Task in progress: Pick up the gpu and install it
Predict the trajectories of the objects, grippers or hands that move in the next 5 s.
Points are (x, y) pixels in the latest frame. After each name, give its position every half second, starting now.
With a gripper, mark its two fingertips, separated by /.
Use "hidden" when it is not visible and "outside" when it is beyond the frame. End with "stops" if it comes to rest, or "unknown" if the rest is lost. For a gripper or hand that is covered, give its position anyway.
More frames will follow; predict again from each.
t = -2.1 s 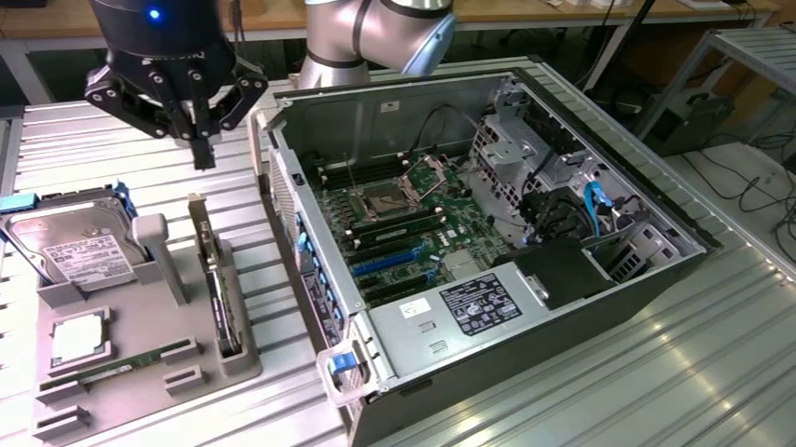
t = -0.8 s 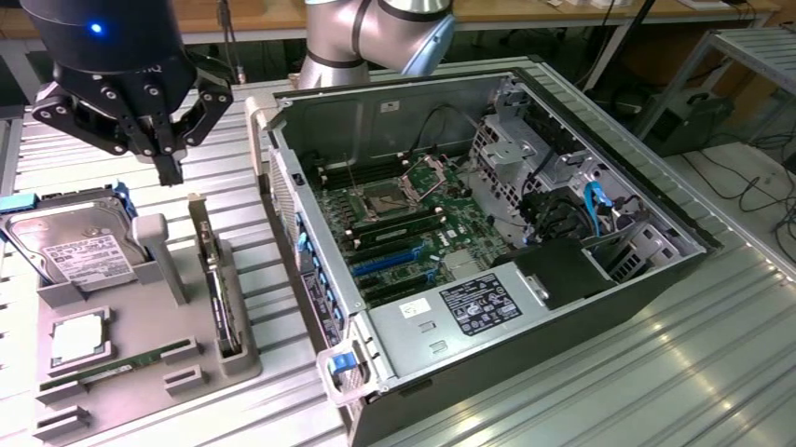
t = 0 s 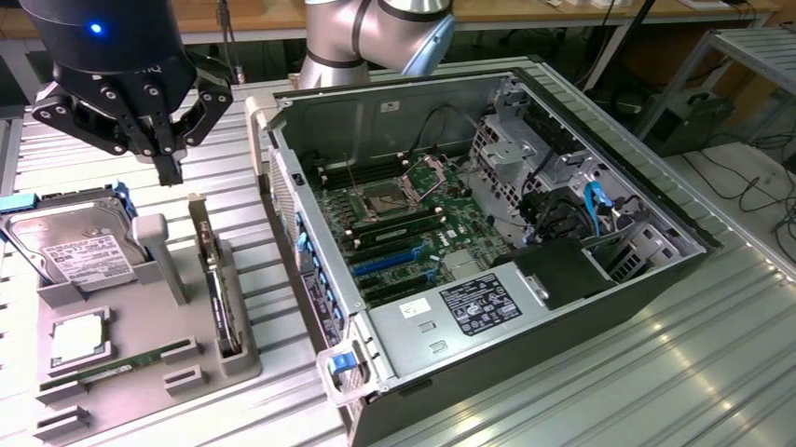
gripper: (173, 178)/(172, 178) (173, 178)/(172, 178) (179, 177)/(166, 179) (192, 174)/(153, 180) (204, 171)/(138, 182) (206, 174)/(137, 187) (207, 181)/(138, 195) (207, 181)/(138, 195) (208, 185)/(140, 199) (210, 192)/(143, 207) (212, 199)/(146, 214)

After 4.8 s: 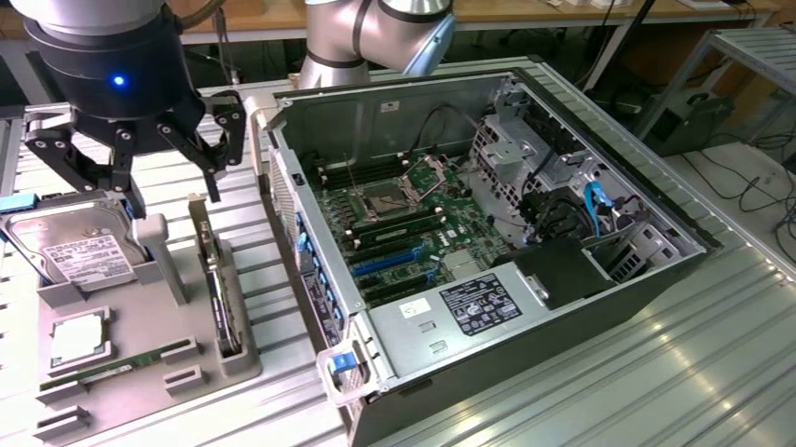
gripper: (211, 197)/(145, 211) (213, 203)/(148, 218) (215, 211)/(151, 225) (217, 218)/(154, 232) (219, 231)/(157, 246) (220, 241)/(159, 256) (221, 246)/(160, 261) (221, 247)/(161, 261) (219, 260)/(161, 274) (222, 272)/(166, 285) (223, 272)/(166, 285)

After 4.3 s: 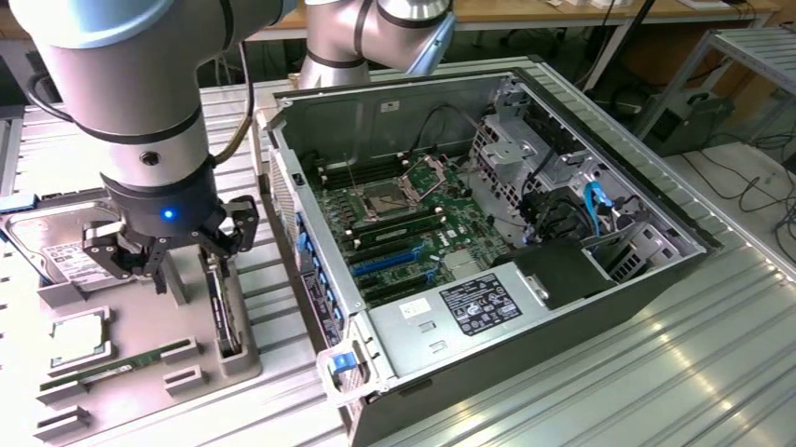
gripper: (221, 270)/(164, 284) (222, 272)/(166, 285) (235, 269)/(180, 282) (242, 288)/(192, 302) (243, 288)/(192, 302) (243, 288)/(192, 302) (238, 291)/(198, 301) (237, 292)/(200, 303) (238, 295)/(201, 305) (238, 296)/(201, 306) (232, 298)/(208, 305)

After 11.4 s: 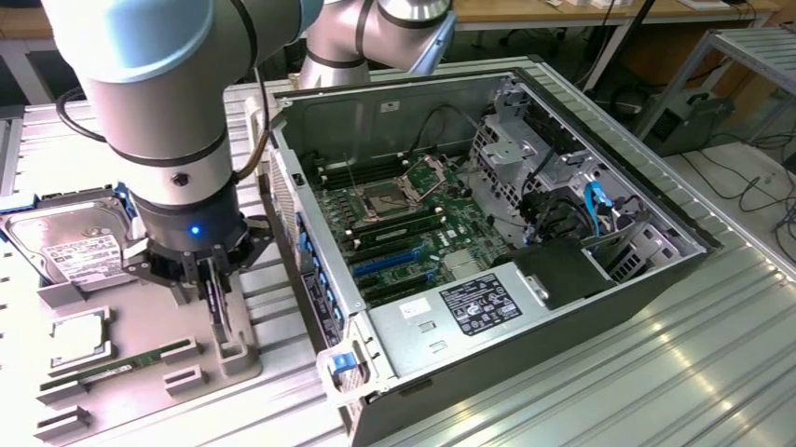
graphics card: (210, 273) (209, 269) (207, 264) (205, 260) (203, 256) (201, 251) (199, 245) (197, 240) (195, 235) (193, 230) (193, 228)
gripper: (224, 287)/(207, 292) (223, 283)/(205, 287) (221, 279)/(204, 283) (220, 274)/(202, 279) (219, 270)/(200, 275) (217, 265)/(198, 269) (215, 260)/(196, 265) (214, 255)/(194, 260) (212, 248)/(192, 253) stops

